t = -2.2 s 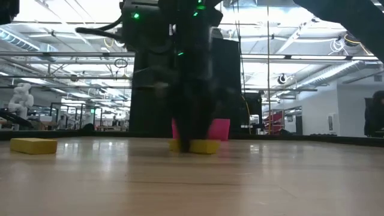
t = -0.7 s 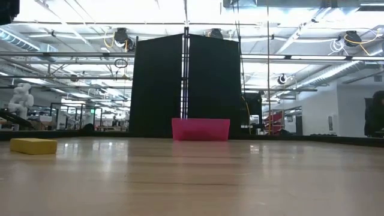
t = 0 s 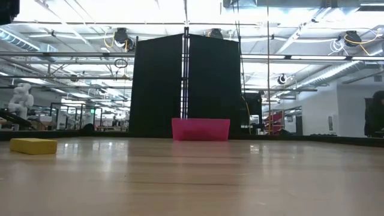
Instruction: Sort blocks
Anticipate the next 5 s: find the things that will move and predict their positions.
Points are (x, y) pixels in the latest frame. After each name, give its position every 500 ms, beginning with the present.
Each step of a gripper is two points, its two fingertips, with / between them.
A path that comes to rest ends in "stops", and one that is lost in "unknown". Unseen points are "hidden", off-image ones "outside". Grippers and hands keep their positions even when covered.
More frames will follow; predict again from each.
yellow block: (34, 146) (34, 146) (34, 146) (34, 146) (34, 146) (34, 146) (35, 146) (38, 146) (60, 105) (74, 80) hidden
robot's right gripper: outside outside/(254, 23) (64, 31)/(65, 33) (27, 97)/(27, 97) (18, 91)/(32, 96) (12, 105)/(51, 113) (19, 147)/(58, 146) (39, 190)/(68, 182) (53, 169)/(65, 168) (114, 67)/(121, 71) outside

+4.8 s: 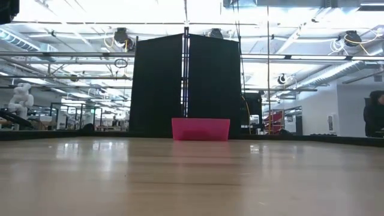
robot's right gripper: outside/(199, 2) outside outside outside outside outside outside outside outside outside outside/(353, 21)

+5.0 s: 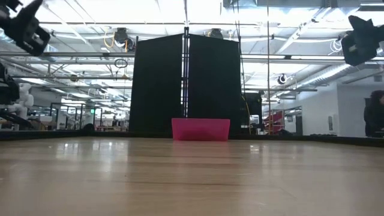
robot's left gripper: outside (68, 4)/outside (86, 16)/outside (86, 40)/(58, 19) (95, 50)/(73, 33) (105, 66)/(95, 51) (104, 65)/(97, 53) (104, 63)/(96, 50) stops
robot's right gripper: outside/(353, 21) (324, 25)/(310, 42) (331, 40)/(307, 59) (329, 52)/(304, 67) (330, 50)/(305, 66) stops

